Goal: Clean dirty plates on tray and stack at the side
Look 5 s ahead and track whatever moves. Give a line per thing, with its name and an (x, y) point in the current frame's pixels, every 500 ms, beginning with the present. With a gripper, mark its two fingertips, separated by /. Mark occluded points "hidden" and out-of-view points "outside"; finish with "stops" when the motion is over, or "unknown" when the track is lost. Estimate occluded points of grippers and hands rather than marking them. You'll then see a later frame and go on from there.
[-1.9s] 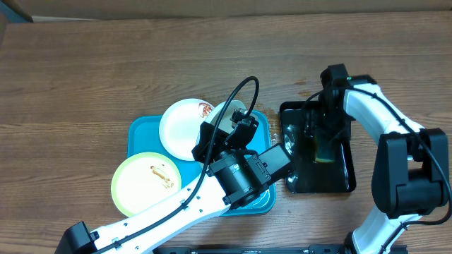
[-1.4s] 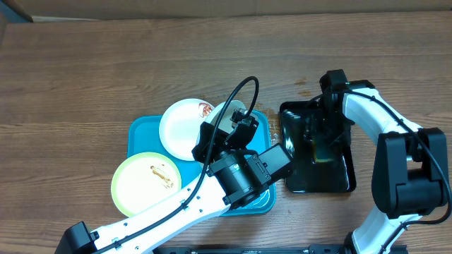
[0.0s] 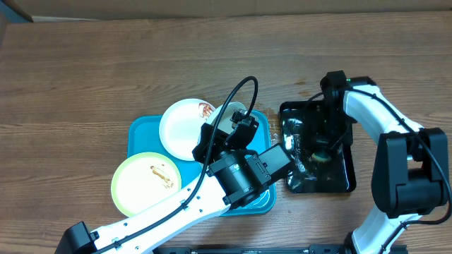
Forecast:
clean white plate: (223, 133) (223, 133) (223, 133) (218, 130) (193, 111) (107, 94) (80, 108) (83, 119) stops
robot's left gripper: (204, 126)/(204, 126) (204, 127)/(204, 127) (203, 127)/(204, 127) (200, 127)/(200, 127) (160, 109)/(160, 109) (66, 114)/(66, 114) (54, 128)/(54, 128) (58, 138)/(76, 114) (109, 115)/(122, 106) (141, 137)/(157, 131) (164, 138)/(170, 136)
robot's right gripper: (322, 149)/(322, 149) (326, 141)/(328, 141) (314, 158)/(333, 160) (319, 158)/(326, 159) (314, 159)/(332, 161) (311, 158)/(335, 162) (311, 158)/(335, 162) (309, 158)/(337, 162) stops

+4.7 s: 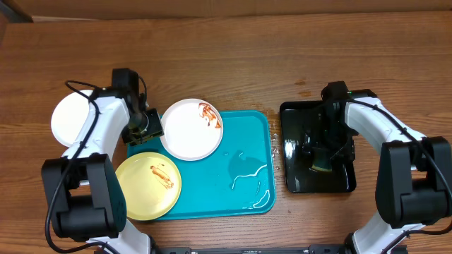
white plate with red sauce: (191, 129) (201, 133) (212, 137) (222, 140) (214, 146) (213, 147) (217, 148) (220, 150) (216, 157) (212, 152) (221, 158)
robot's left gripper: (148, 139)/(161, 134) (178, 138)/(184, 137) (192, 147)/(203, 148) (191, 154)/(196, 153) (176, 147)/(179, 148) (178, 149)/(189, 151) (186, 155)/(191, 156) (189, 157)/(191, 157) (185, 153)/(185, 153) (180, 144)/(189, 146) (190, 159)/(198, 159)

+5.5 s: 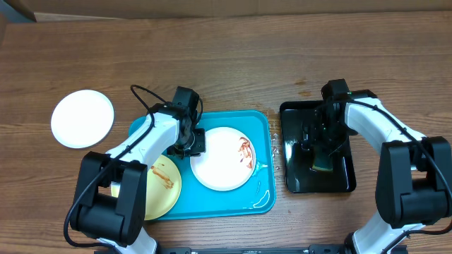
white plate with red sauce: (223, 159) (222, 153) stops
green and yellow sponge: (322, 160) (319, 161) (316, 161) (317, 161) (317, 164) (320, 165) (320, 164) (321, 163) (321, 162) (325, 155) (327, 151)
robot's left gripper: (192, 153)/(197, 152) (191, 156)/(193, 156) (187, 157)/(193, 156) (186, 158)/(193, 158) (186, 158)/(193, 158) (185, 158)/(194, 158) (184, 158)/(194, 158) (184, 158)/(195, 157) (184, 158)/(195, 158) (184, 158)/(195, 157) (188, 157)/(191, 157)
robot's right gripper: (303, 151)/(329, 154) (302, 150)/(329, 154) (306, 152)/(325, 154) (309, 155)/(329, 158) (309, 166)/(329, 170) (303, 168)/(335, 173) (305, 148)/(325, 151) (304, 148)/(329, 152) (310, 156)/(324, 158) (323, 143)/(323, 143) (327, 146)/(327, 146)

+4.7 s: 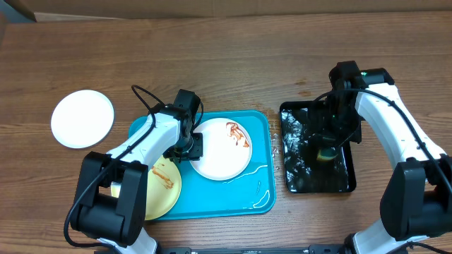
green and yellow sponge: (326, 152) (327, 151) (330, 156) (298, 145) (259, 131) (229, 119) (223, 117) (222, 118) (223, 119) (226, 122) (232, 126)
robot's left gripper: (184, 157)/(195, 157) (190, 156)/(191, 156) (194, 156)/(194, 156) stops
robot's right gripper: (326, 146)/(326, 146) (326, 145)/(327, 145) (330, 153)/(330, 153) (310, 146)/(310, 146) (252, 137)/(252, 137) (229, 121)/(230, 121) (224, 115)/(224, 115) (223, 118)/(223, 118) (226, 116)/(226, 116) (229, 120)/(229, 120) (239, 123)/(240, 123)

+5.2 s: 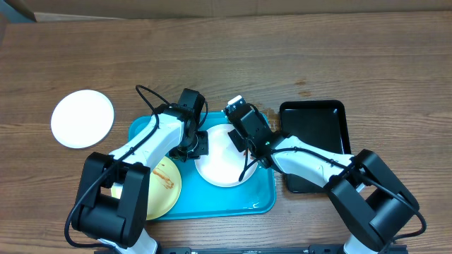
green and yellow sponge: (235, 127) (228, 115) (224, 115) (224, 119) (228, 123) (232, 125) (235, 126) (238, 128) (240, 129) (242, 138) (243, 145)
robot's right gripper: (242, 124)/(242, 124) (231, 110)/(231, 110) (222, 118)/(222, 118) (226, 122)/(226, 122) (236, 123)/(236, 123) (241, 124)/(241, 124) (245, 127)/(245, 127) (249, 130)/(249, 130) (251, 135)/(251, 134) (251, 138)/(251, 137) (252, 147)/(252, 147)

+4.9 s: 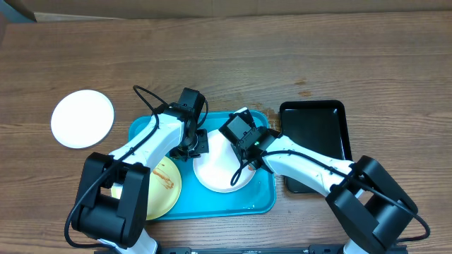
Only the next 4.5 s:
white plate with red sauce: (225, 160) (224, 158) (228, 146) stops
green and yellow sponge: (243, 145) (244, 142) (242, 128) (238, 126) (234, 123) (230, 120) (234, 121) (239, 123) (242, 127) (245, 132)
robot's right gripper: (252, 145)/(252, 145) (249, 150)/(249, 150) (244, 130)/(244, 130) (239, 124)/(239, 124) (231, 125)/(231, 125) (231, 121)/(231, 121) (240, 122)/(240, 122) (245, 122)/(246, 122) (251, 131)/(251, 131) (250, 139)/(250, 139)

